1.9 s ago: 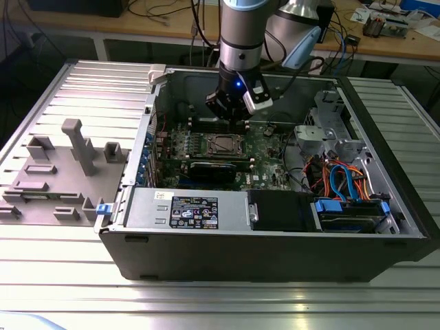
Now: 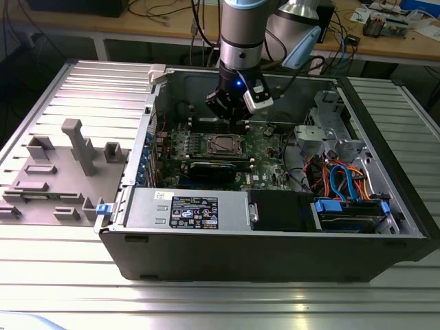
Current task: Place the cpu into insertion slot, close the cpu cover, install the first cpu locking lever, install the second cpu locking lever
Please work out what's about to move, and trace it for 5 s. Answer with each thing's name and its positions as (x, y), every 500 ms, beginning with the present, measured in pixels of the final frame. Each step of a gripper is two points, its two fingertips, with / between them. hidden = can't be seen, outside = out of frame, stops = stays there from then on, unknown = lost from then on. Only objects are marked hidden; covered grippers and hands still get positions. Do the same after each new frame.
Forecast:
gripper: (232, 130)/(231, 130) (232, 127)/(232, 127) (232, 128)/(232, 128) (232, 128)/(232, 128) (232, 130)/(232, 130) (232, 135)/(232, 135) (232, 139)/(232, 139) (230, 143)/(230, 143) (229, 147)/(229, 147) (225, 148)/(225, 148) (220, 149)/(219, 149)

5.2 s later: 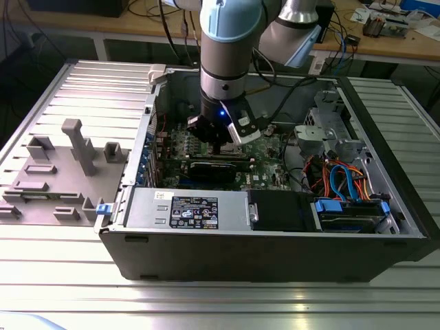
gripper: (217, 150)/(217, 150) (216, 152)/(216, 152) (215, 153)/(215, 153) (210, 154)/(210, 154) (208, 155)/(207, 155) stops

